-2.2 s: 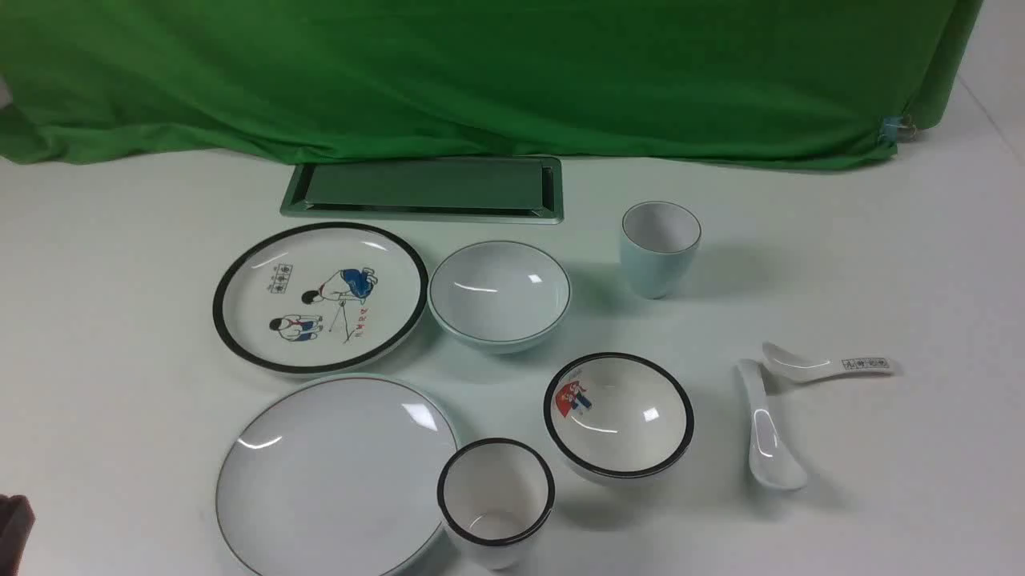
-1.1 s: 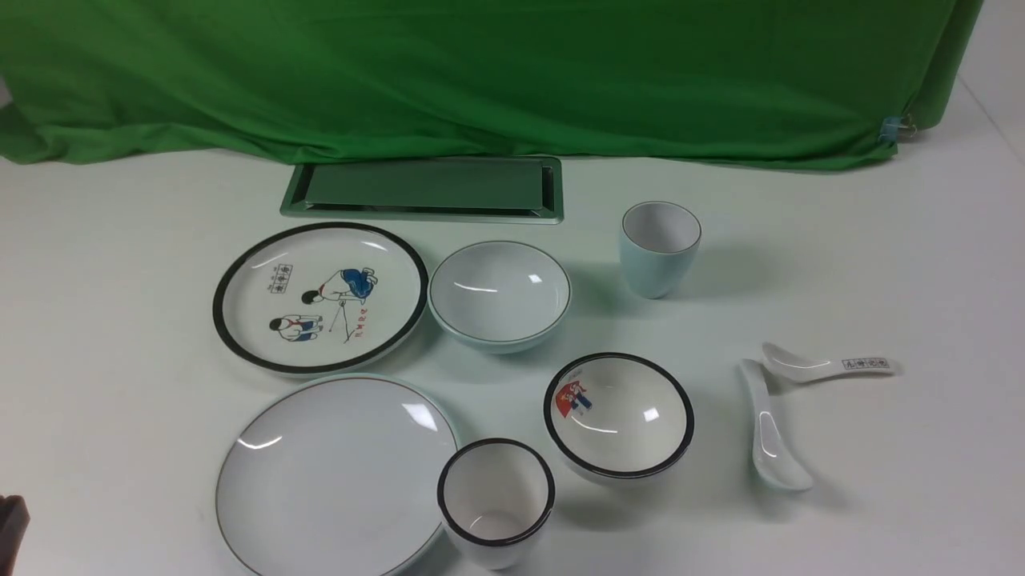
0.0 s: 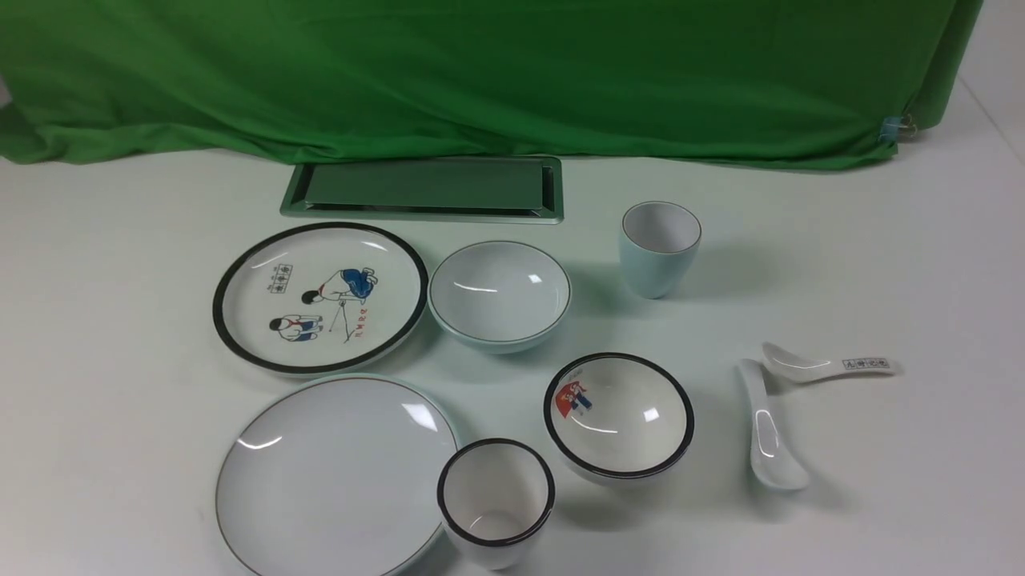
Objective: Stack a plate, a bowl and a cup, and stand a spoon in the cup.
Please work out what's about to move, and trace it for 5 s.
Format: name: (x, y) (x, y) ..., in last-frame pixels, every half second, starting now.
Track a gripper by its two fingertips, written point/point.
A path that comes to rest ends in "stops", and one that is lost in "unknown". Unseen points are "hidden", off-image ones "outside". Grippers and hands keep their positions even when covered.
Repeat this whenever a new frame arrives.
pale blue bowl: (498, 296) (498, 296) (498, 296) (498, 296) (498, 296) (493, 299) (481, 303) (450, 309) (362, 427) (344, 449) (335, 461)
white cup with black rim: (497, 501) (497, 501) (497, 501) (497, 501) (497, 501) (497, 501) (497, 501) (497, 501) (512, 517) stops
robot's left gripper: outside outside outside (215, 436)/(215, 436) (270, 397)/(270, 397) (248, 357)/(248, 357) (248, 355)/(248, 355) (221, 332)/(221, 332) (206, 315)/(206, 315) stops
robot's right gripper: outside outside (1016, 323)/(1018, 321) (793, 239)/(797, 235) (578, 232)/(618, 201) (533, 283)/(572, 255) (541, 282)/(548, 277) (490, 257)/(495, 252) (404, 361)/(409, 356) (378, 396)/(385, 388) (572, 191)/(620, 149)

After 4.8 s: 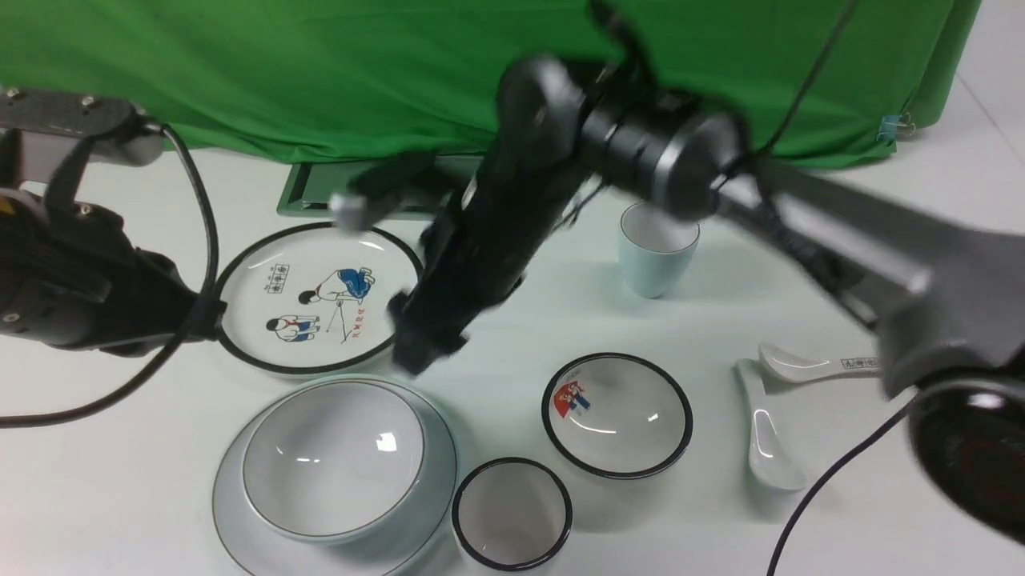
pale blue cup: (660, 248) (660, 248) (647, 241) (566, 271) (412, 373) (346, 435) (324, 438) stops
plain pale ceramic spoon: (770, 429) (770, 429) (770, 429) (770, 429) (770, 429) (770, 429) (770, 429) (770, 429) (770, 429) (780, 421) (538, 216)
robot's left gripper: (203, 319)/(203, 319) (203, 316)/(203, 316) (205, 311)/(205, 311) (180, 306)/(180, 306) (17, 254)/(17, 254) (20, 255)/(20, 255) (71, 259)/(71, 259) (152, 304)/(152, 304) (170, 310)/(170, 310) (174, 302)/(174, 302) (72, 292)/(72, 292)
robot's right gripper: (411, 357)/(453, 312) (694, 180)/(745, 152) (663, 233)/(696, 216) (533, 187)/(539, 181) (378, 368)/(383, 361) (369, 416)/(379, 404) (480, 193)/(531, 133) (793, 365)/(852, 323) (722, 416)/(780, 396) (732, 378)/(750, 373) (465, 157)/(487, 142)

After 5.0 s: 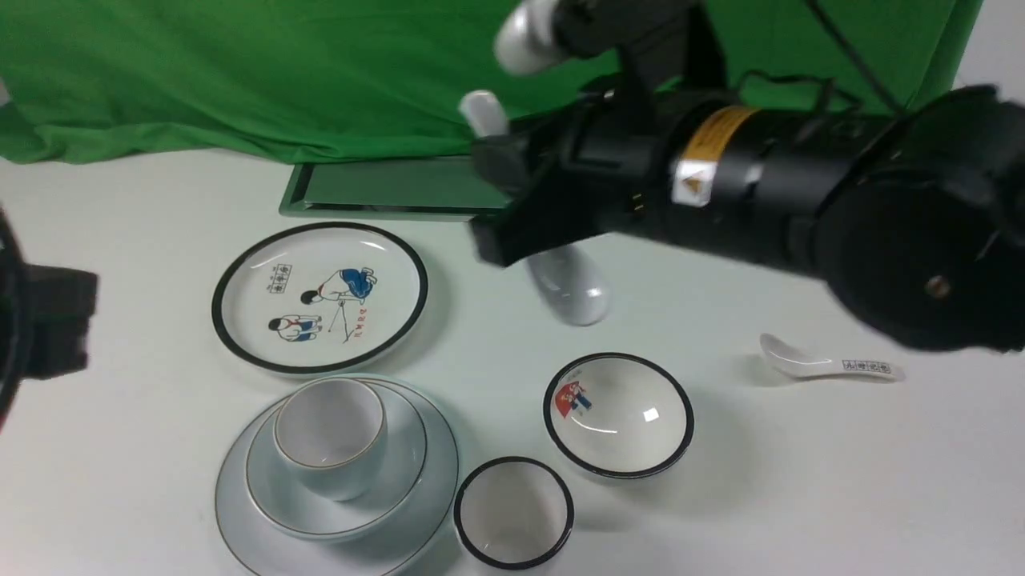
plain pale ceramic spoon: (538, 216) (282, 355) (288, 386) (307, 402) stops
robot's left gripper: (72, 292)/(72, 292) outside outside outside outside outside outside outside outside outside outside
robot's right gripper: (465, 157)/(487, 142) (219, 310)/(240, 289) (228, 349)/(251, 325) (395, 164)/(409, 149) (763, 268)/(775, 251) (838, 324)/(842, 318) outside outside outside outside outside

